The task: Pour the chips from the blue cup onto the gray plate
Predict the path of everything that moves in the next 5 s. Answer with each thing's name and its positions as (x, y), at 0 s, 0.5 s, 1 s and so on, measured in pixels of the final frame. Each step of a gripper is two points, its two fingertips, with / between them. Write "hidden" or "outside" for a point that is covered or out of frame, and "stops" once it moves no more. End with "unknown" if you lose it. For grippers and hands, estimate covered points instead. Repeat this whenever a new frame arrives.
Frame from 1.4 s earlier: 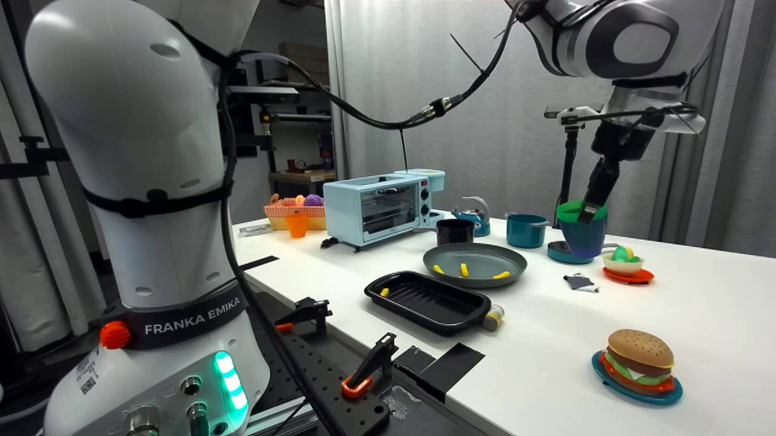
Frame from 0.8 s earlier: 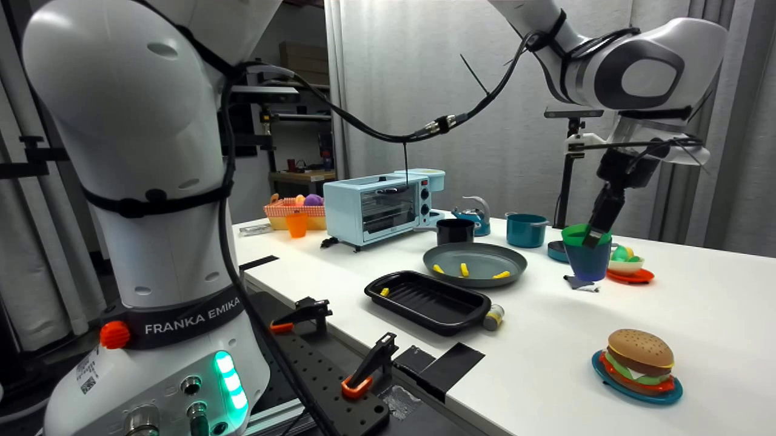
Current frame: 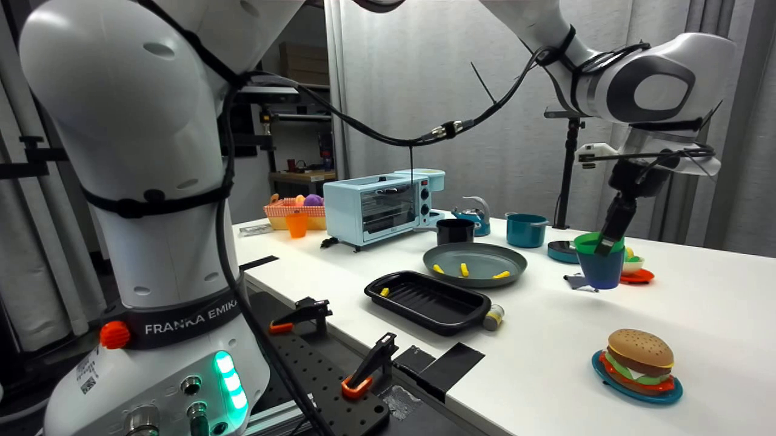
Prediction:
blue cup with green rim: (600, 260) (605, 267) (608, 273) (611, 279) stops
gripper: (601, 256)/(604, 242) (606, 263)/(609, 249) (609, 266)/(612, 253) (610, 264)/(614, 250) (616, 259)/(620, 245) (623, 249)/(622, 234) (627, 249)/(613, 231) (608, 276)/(580, 257) (581, 278)/(542, 263) (553, 277)/(506, 265) (511, 271)/(464, 256)

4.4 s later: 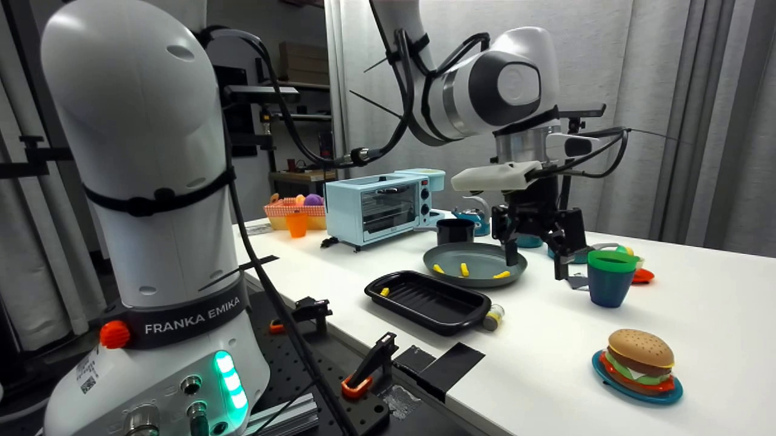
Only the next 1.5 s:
gripper: (561, 276)/(514, 265) (519, 273)/(472, 259) (496, 260)/(448, 243) (495, 262)/(448, 245)

